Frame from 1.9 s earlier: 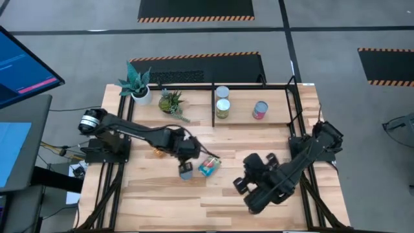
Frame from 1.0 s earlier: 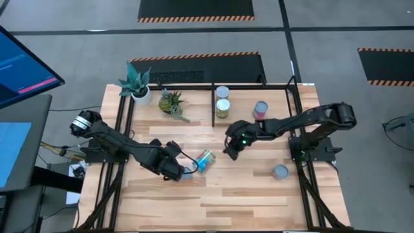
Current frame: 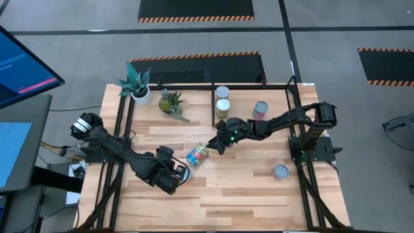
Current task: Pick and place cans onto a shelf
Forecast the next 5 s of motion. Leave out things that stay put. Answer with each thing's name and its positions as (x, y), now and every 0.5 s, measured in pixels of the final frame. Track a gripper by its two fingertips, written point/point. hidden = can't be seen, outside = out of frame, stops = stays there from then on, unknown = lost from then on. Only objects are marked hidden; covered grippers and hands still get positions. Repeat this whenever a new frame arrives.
blue and green labelled can: (197, 155) (193, 156) (190, 156) (187, 157) (185, 157) (190, 157) (198, 162) (200, 164) (198, 162) (195, 159) (190, 155)
robot's left gripper: (172, 162)/(172, 162) (171, 162)/(171, 162) (169, 162)/(169, 162) (175, 148)/(175, 148) (173, 149)/(173, 149) (189, 147)/(189, 147) (187, 159)/(187, 159) (184, 170)/(184, 170) (188, 173)/(188, 173) (186, 169)/(186, 169) (178, 151)/(178, 151)
robot's right gripper: (206, 146)/(209, 142) (204, 150)/(207, 146) (198, 154)/(200, 150) (202, 163)/(203, 159) (213, 153)/(215, 148) (219, 146)/(221, 141) (211, 154)/(213, 149) (207, 155)/(209, 149) (207, 156)/(209, 150) stops

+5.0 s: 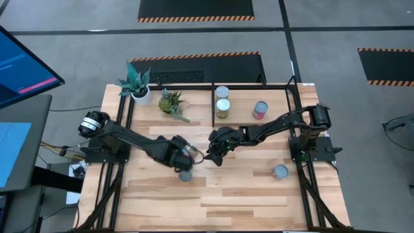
blue and green labelled can: (190, 155) (191, 155) (192, 156) (193, 157) (196, 162) (197, 164) (196, 162) (210, 155) (230, 144) (235, 125) (240, 111)
robot's left gripper: (178, 151)/(178, 151) (183, 145)/(183, 145) (181, 145)/(181, 145) (188, 145)/(188, 145) (190, 146)/(190, 146) (190, 145)/(190, 145) (190, 145)/(190, 145) (184, 140)/(184, 140) (185, 137)/(185, 137) stops
robot's right gripper: (204, 158)/(207, 152) (205, 158)/(207, 152) (205, 158)/(207, 152) (204, 152)/(207, 146) (204, 161)/(206, 155) (204, 162)/(205, 160) (205, 162)/(205, 161) (215, 158)/(215, 158) (246, 145)/(246, 145) (248, 118)/(248, 118) (247, 112)/(247, 112)

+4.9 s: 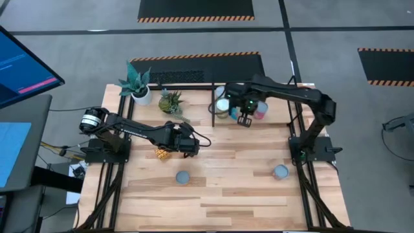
robot's right gripper: (248, 112)/(248, 112) (247, 113)/(247, 113) (247, 113)/(248, 111) (246, 110)/(247, 108) (246, 108)/(247, 105) (246, 106)/(246, 104) (255, 101)/(256, 101) (263, 106)/(263, 106) (259, 109)/(259, 109) (252, 110)/(252, 110) (246, 108)/(246, 107)

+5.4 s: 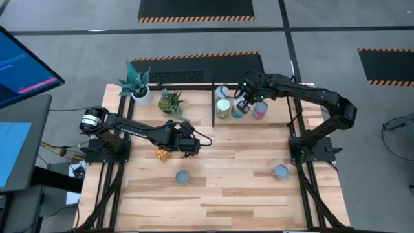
robot's left gripper: (188, 134)/(188, 134) (188, 134)/(188, 134) (188, 134)/(188, 134) (188, 134)/(188, 134) (186, 136)/(186, 136) (153, 134)/(153, 134) (155, 152)/(155, 152) (154, 157)/(154, 157) (156, 154)/(156, 154) (154, 148)/(154, 148) (156, 145)/(156, 145)
robot's right gripper: (245, 98)/(245, 97) (244, 95)/(244, 95) (242, 98)/(242, 98) (242, 101)/(242, 101) (253, 96)/(253, 96) (266, 115)/(266, 115) (266, 123)/(266, 122) (264, 125)/(264, 125) stops

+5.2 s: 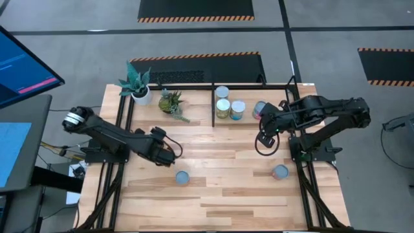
orange patterned can: (164, 152) (164, 152) (164, 152) (164, 152) (165, 151) (166, 144) (166, 138) (165, 137) (166, 138) stops
robot's left gripper: (156, 142)/(156, 142) (164, 143)/(164, 143) (162, 144)/(162, 144) (157, 151)/(157, 151) (159, 151)/(159, 151) (157, 155)/(157, 155) (162, 147)/(162, 147) (165, 140)/(165, 140) (165, 139)/(165, 139) (169, 144)/(169, 144) (171, 141)/(171, 141)

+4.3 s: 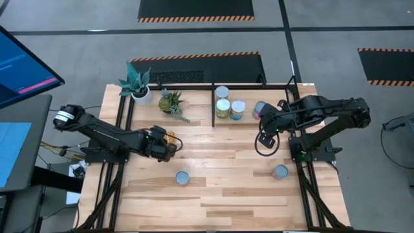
orange patterned can: (167, 138) (169, 137) (170, 137) (171, 136) (171, 136) (170, 135) (178, 139) (187, 139) (191, 144) (191, 152) (186, 156)
robot's left gripper: (165, 141)/(165, 141) (173, 146)/(173, 146) (174, 143)/(174, 143) (173, 136)/(174, 142) (167, 134)/(168, 141) (167, 129)/(168, 136) (172, 137)/(172, 138) (175, 138)/(175, 138) (182, 144)/(182, 144) (184, 152)/(184, 152) (183, 155)/(183, 155)

